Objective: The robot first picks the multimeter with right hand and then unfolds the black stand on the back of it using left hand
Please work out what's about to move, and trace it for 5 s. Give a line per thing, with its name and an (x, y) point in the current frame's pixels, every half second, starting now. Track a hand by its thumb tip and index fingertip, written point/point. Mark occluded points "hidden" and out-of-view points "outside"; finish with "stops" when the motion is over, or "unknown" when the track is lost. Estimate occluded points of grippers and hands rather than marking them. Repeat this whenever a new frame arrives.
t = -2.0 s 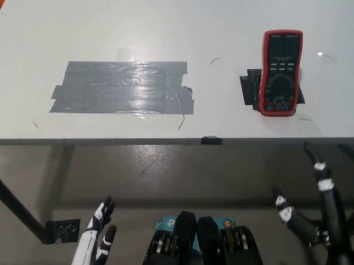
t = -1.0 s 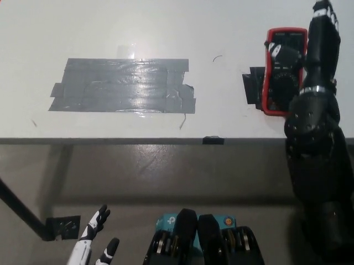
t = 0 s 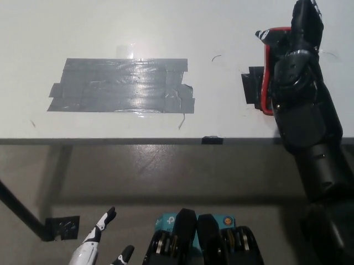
red multimeter: (283, 71) (283, 71) (283, 71) (283, 71) (283, 71) (283, 71) (283, 70) (281, 68) (274, 64) (264, 66) (256, 102)
left hand: (131, 247)/(113, 208) (136, 248)/(117, 208) (140, 248)/(119, 207) (143, 245)/(122, 203) (142, 244)/(122, 202) (143, 242)/(122, 200) (143, 238)/(123, 195) (144, 234)/(123, 191) (143, 232)/(123, 189) (142, 232)/(123, 189) (141, 218)/(125, 174)
right hand: (257, 34)/(303, 0) (260, 37)/(304, 0) (262, 44)/(308, 0) (258, 55)/(303, 8) (257, 57)/(305, 14) (257, 54)/(307, 18) (261, 43)/(307, 20) (267, 35)/(307, 27) (276, 27)/(308, 33) (282, 30)/(302, 44) (280, 69)/(287, 73)

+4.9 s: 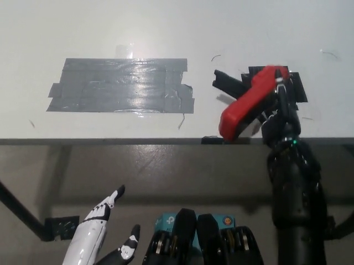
red multimeter: (255, 103) (258, 99) (259, 90) (255, 86) (254, 100) (258, 106) (264, 112) (268, 117) (272, 121) (279, 123) (283, 118)
left hand: (137, 226)/(123, 187) (154, 189)/(131, 124) (154, 179)/(133, 68) (145, 209)/(141, 32) (160, 240)/(163, 30) (167, 264)/(174, 48) (174, 264)/(181, 50) (182, 264)/(200, 62) (188, 264)/(201, 72) (193, 264)/(203, 93) (199, 264)/(213, 114)
right hand: (278, 70)/(289, 76) (289, 62)/(280, 65) (301, 44)/(265, 35) (308, 26)/(241, 0) (308, 34)/(231, 2) (312, 41)/(233, 4) (319, 46)/(236, 5) (325, 50)/(239, 6) (332, 54)/(242, 5) (343, 55)/(249, 3) (348, 49)/(254, 0)

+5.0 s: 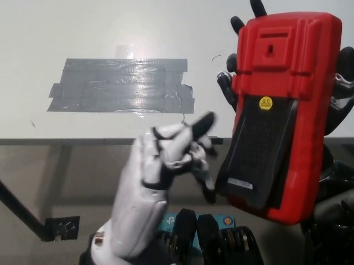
red multimeter: (283, 118) (278, 112) (281, 103) (279, 94) (299, 71) (311, 42) (291, 59) (265, 95) (272, 72) (277, 61) (268, 73)
left hand: (199, 264)/(213, 114) (184, 264)/(168, 99) (213, 264)/(242, 157) (218, 264)/(242, 165) (199, 264)/(211, 177) (166, 264)/(168, 184) (144, 264)/(138, 187) (138, 264)/(127, 195) (138, 264)/(125, 198) (137, 264)/(123, 197) (133, 264)/(119, 194)
right hand: (348, 49)/(254, 0) (341, 44)/(251, 0) (346, 34)/(253, 0) (343, 28)/(250, 0) (351, 8)/(281, 0) (353, 0)/(304, 0) (315, 25)/(295, 28) (265, 58)/(278, 64) (261, 37)/(283, 36) (260, 35)/(285, 17) (258, 64)/(276, 32)

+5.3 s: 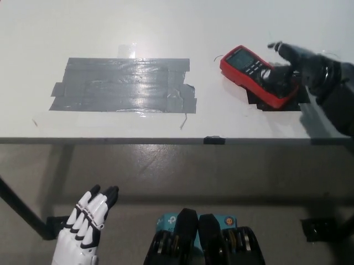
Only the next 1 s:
left hand: (130, 264)/(116, 192) (145, 245)/(114, 158) (135, 210)/(110, 122)
right hand: (260, 75)/(269, 46) (247, 26)/(270, 7) (231, 76)/(245, 29)

